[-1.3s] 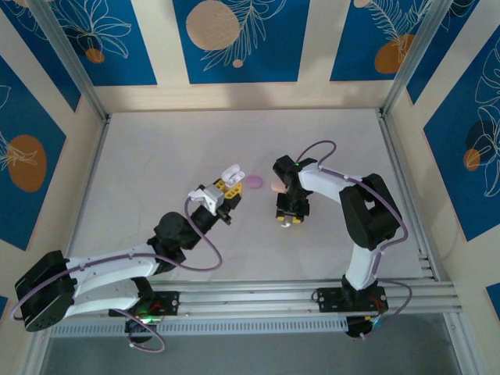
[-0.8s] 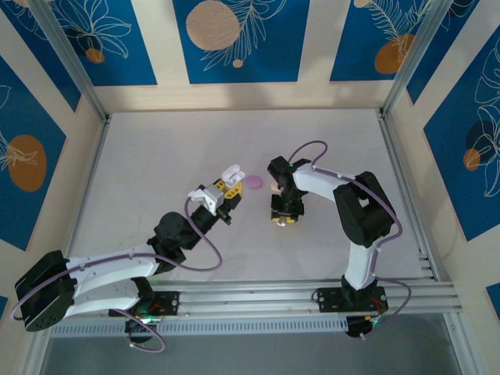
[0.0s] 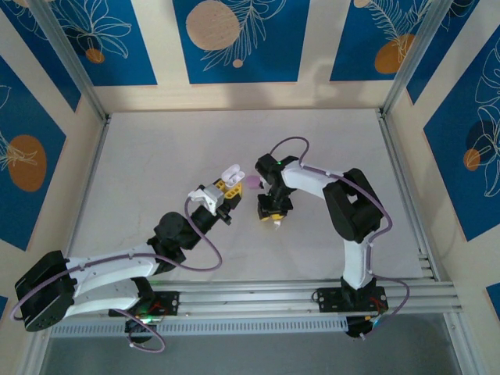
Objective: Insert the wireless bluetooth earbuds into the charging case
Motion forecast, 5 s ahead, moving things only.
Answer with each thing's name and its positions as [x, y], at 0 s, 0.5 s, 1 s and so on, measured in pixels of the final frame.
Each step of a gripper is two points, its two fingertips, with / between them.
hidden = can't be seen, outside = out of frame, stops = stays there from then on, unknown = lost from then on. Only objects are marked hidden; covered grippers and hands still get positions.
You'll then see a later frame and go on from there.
white charging case: [233, 176] [232, 175] [232, 175] [232, 175] [234, 177] [246, 180] [257, 183] stops
white earbud: [277, 224] [277, 224] [277, 224] [277, 224] [279, 213] hidden hidden hidden hidden hidden [257, 184]
robot's left gripper: [235, 179]/[240, 183] [235, 179]/[240, 183] [235, 179]/[239, 182] [235, 179]/[239, 182] [235, 179]/[239, 182] [250, 186]/[253, 190] [260, 188]/[264, 192] stops
robot's right gripper: [265, 219]/[273, 218] [273, 217]/[284, 217] [273, 219]/[283, 221] [273, 221]/[282, 222] [276, 220]/[282, 221] [285, 168]/[291, 168] [266, 172]/[271, 169] [260, 175]/[266, 171] [258, 179]/[265, 174] [257, 182]/[266, 175] [258, 179]/[270, 171]

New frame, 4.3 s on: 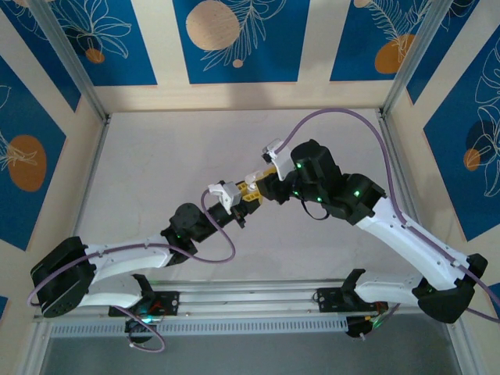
white charging case: [255, 181] [255, 181] [255, 182] [261, 187] [260, 187] [261, 188] [263, 189] [262, 191] hidden hidden hidden
robot's left gripper: [259, 185]/[262, 189] [259, 184]/[262, 188] [260, 185]/[263, 190] [263, 191]/[266, 195] [263, 190]/[266, 195] [264, 190]/[267, 195] [266, 190]/[268, 194] [263, 190]/[266, 194] [254, 199]/[258, 200] [254, 205]/[257, 205] [235, 205]/[250, 203]
robot's right gripper: [257, 181]/[264, 175] [258, 181]/[269, 173] [263, 169]/[276, 164] [256, 171]/[266, 172] [265, 179]/[274, 179] [263, 171]/[273, 172] [259, 181]/[267, 182] [280, 176]/[291, 179] [297, 184]/[308, 191] [299, 194]/[310, 202] [315, 189]/[330, 197]

